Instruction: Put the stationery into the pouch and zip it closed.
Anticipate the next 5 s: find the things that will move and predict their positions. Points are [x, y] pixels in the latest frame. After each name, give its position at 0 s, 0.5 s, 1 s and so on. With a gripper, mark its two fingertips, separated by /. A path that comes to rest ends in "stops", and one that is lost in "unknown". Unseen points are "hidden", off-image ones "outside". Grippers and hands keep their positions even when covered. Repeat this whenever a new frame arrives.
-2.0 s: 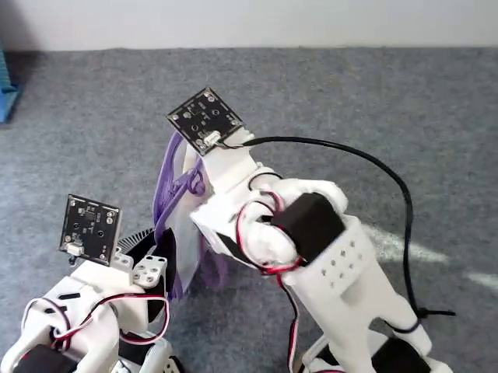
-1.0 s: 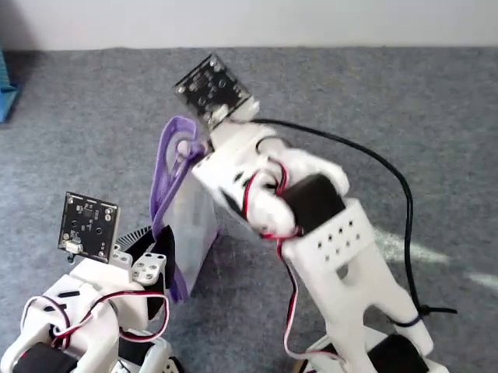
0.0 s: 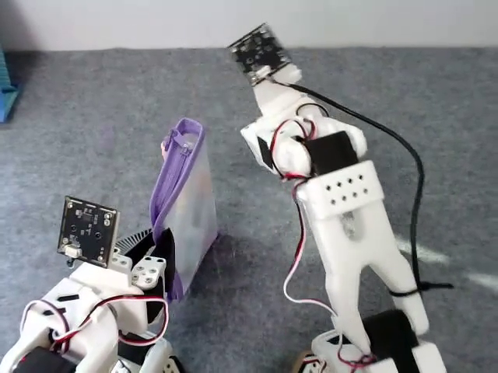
translucent pouch with purple zipper: [184, 211] [184, 211] [184, 211] [185, 212] [185, 221] [183, 227] [174, 219] [159, 198] [189, 218] [193, 221] [194, 221]
left gripper: [155, 228]/[169, 228] [155, 228]/[169, 228] [154, 227]/[168, 225] [155, 228]/[169, 227] [159, 219]/[199, 227] [161, 215]/[189, 218] [160, 206]/[177, 204] [173, 179]/[184, 184] [214, 220]/[225, 229] [223, 229]/[234, 238] [225, 227]/[235, 237]
right gripper: [253, 148]/[260, 143] [188, 154]/[201, 141] [173, 155]/[194, 140] [180, 147]/[193, 138] [184, 158]/[192, 152] [191, 170]/[199, 162] [222, 165]/[230, 152] [268, 167]/[273, 154] [256, 169]/[269, 160] [239, 197]/[257, 188] [225, 211]/[242, 200]

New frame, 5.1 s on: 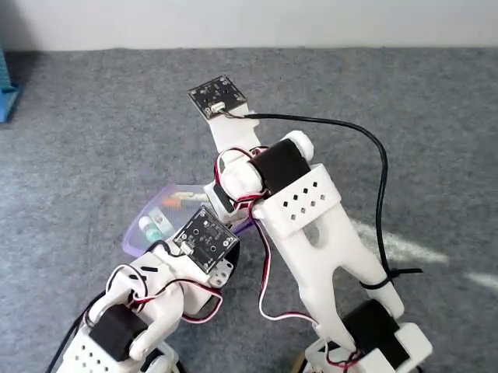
translucent pouch with purple zipper: [195, 221] [192, 222] [192, 222] [196, 221] [195, 221] [197, 220] [200, 219] [206, 207] [218, 180] [249, 218] [249, 218]
green glue stick: [157, 239] [155, 236] [155, 235] [158, 239] [157, 239] [159, 239] [163, 238] [165, 238] hidden [213, 235] [213, 235]
small eraser: [162, 222] [161, 221] [161, 220] [162, 222] [162, 222] [164, 222] [167, 223] [168, 222] hidden [202, 215] [202, 215]
orange and black pen: [202, 204] [201, 205] [201, 205] [202, 204] [202, 204] [202, 204] [204, 202] [205, 200] hidden [227, 207] [227, 207]
yellow and white pen: [207, 197] [207, 198] [207, 198] [208, 197] [207, 197] [208, 197] [209, 194] [209, 194] hidden [229, 197] [229, 197]
cream and white marker: [216, 225] [212, 228] [211, 228] [218, 221] [217, 222] [221, 218] [228, 212] [231, 211] hidden [275, 218] [275, 218]
left gripper: [226, 226]/[235, 237] [227, 228]/[237, 239] [228, 229]/[237, 239] [230, 223]/[235, 235] [231, 223]/[235, 235] [232, 222]/[237, 234] [234, 222]/[239, 233] [210, 209]/[231, 219] [146, 175]/[210, 186] [77, 211]/[145, 197] [63, 242]/[126, 217]
right gripper: [223, 212]/[239, 201] [223, 220]/[234, 213] [230, 219]/[236, 214] [253, 191]/[259, 186] [246, 195]/[253, 191] [284, 176]/[290, 173] [311, 158]/[317, 155] [320, 148]/[326, 145] [325, 141]/[331, 138] [325, 146]/[349, 141] [335, 169]/[350, 165]

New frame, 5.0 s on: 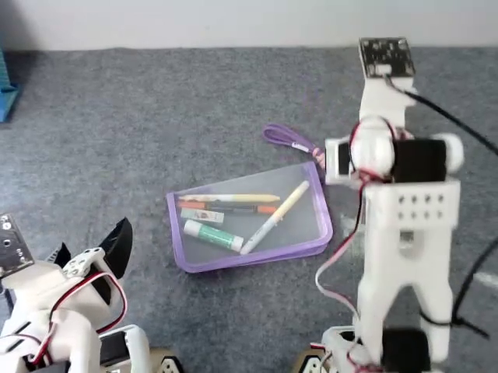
left gripper: [63, 242]/[126, 217] [68, 242]/[87, 238] [113, 229]/[120, 228] [149, 238]/[155, 237] [158, 252]/[165, 251] [140, 255]/[147, 254] [127, 256]/[134, 255] stops
right gripper: [335, 169]/[350, 165] [348, 233]/[355, 226] [336, 254]/[342, 250] [315, 269]/[322, 266] [306, 276]/[312, 273] stops

